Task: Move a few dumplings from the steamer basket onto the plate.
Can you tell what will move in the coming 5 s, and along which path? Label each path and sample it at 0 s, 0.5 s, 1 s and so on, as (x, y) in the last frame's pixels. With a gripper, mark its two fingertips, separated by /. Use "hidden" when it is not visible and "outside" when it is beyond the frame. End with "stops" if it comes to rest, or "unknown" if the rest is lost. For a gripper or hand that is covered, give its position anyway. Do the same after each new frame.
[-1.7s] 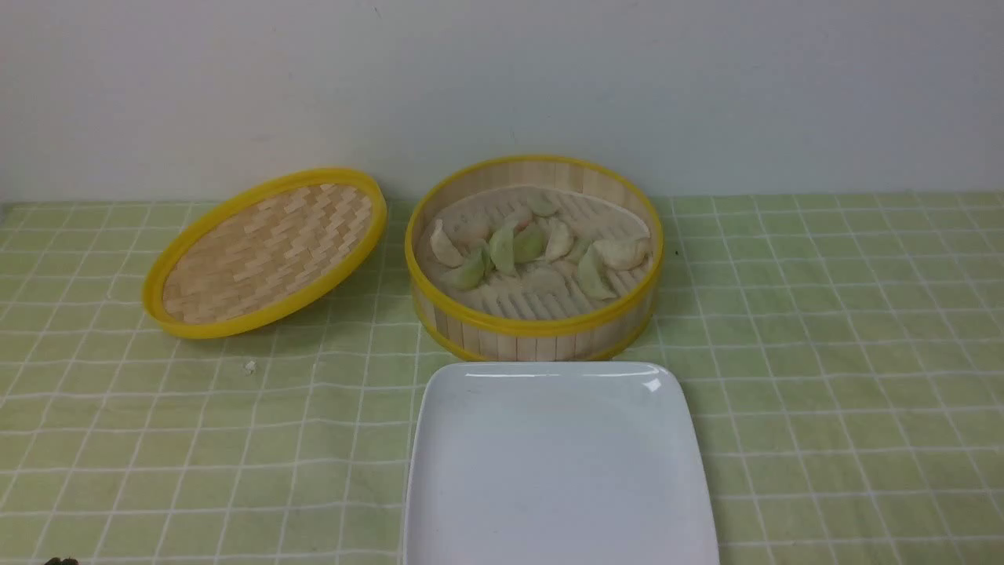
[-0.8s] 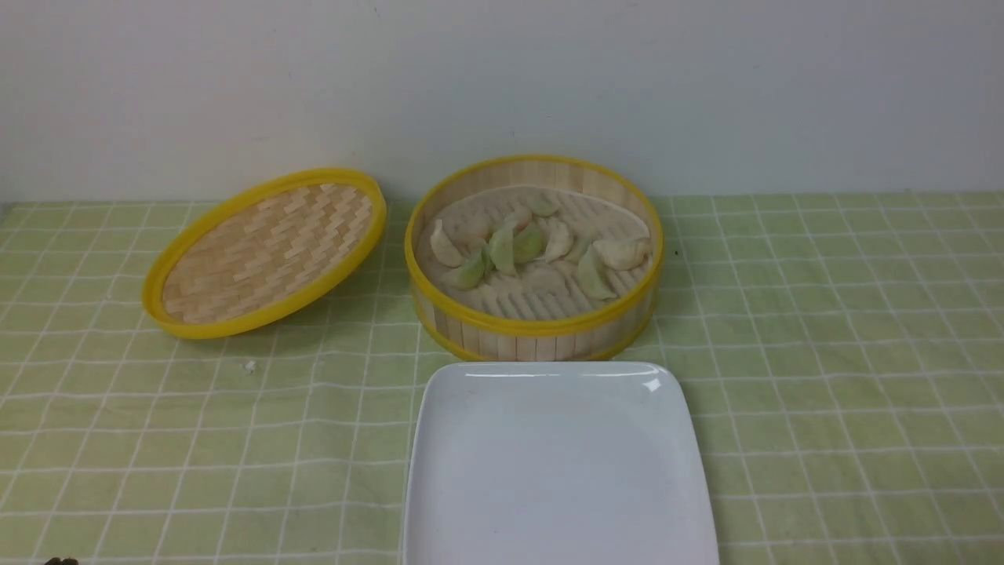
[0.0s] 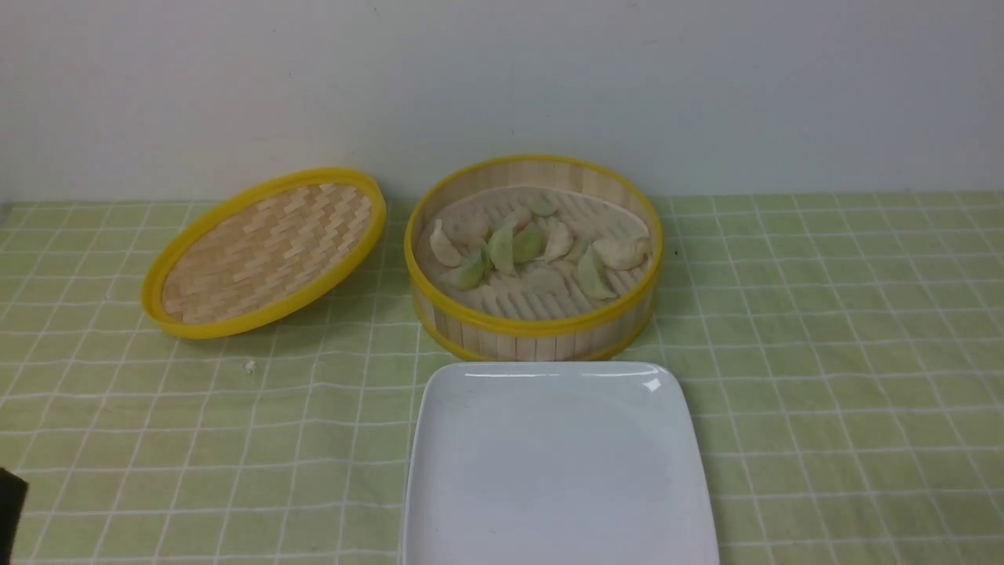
pale green dumpling: (593, 275) (593, 275) (593, 275) (593, 275) (588, 264) (583, 253) (578, 269) (576, 388) (576, 449) (581, 445) (584, 444)
robot's left gripper: (18, 486)/(18, 486) outside (30, 240)/(30, 240) (188, 404)/(188, 404) (148, 432)/(148, 432) (104, 459)/(104, 459) (99, 460)/(99, 460) (98, 450)/(98, 450) (101, 418)/(101, 418) stops
robot's right gripper: outside outside outside (794, 210)/(794, 210) (630, 223)/(632, 222) (575, 277)/(613, 267) (575, 192)/(599, 186) (553, 379)/(577, 368) (548, 404)/(592, 386) (545, 224)/(595, 214) (529, 284)/(564, 271)

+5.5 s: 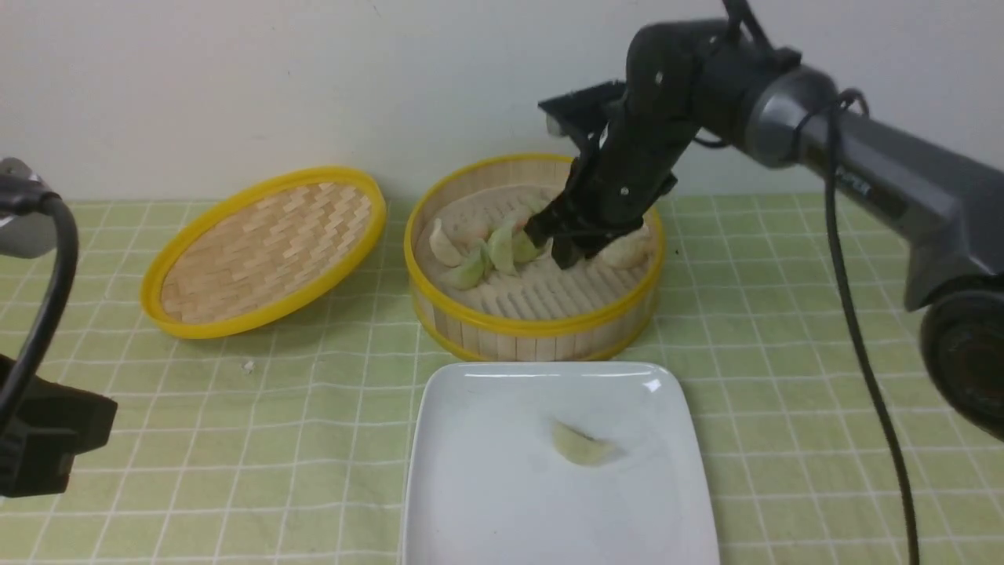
robot's left gripper: (100, 422)/(100, 422) (103, 421)/(103, 421) (106, 418)/(106, 418) (109, 382)/(109, 382) (107, 318)/(107, 318) (107, 282)/(107, 282) (85, 265)/(85, 265) outside outside outside outside
robot's right gripper: (563, 259)/(579, 252) (631, 273)/(650, 265) (627, 421)/(652, 413) (639, 347)/(683, 330) outside outside outside stops

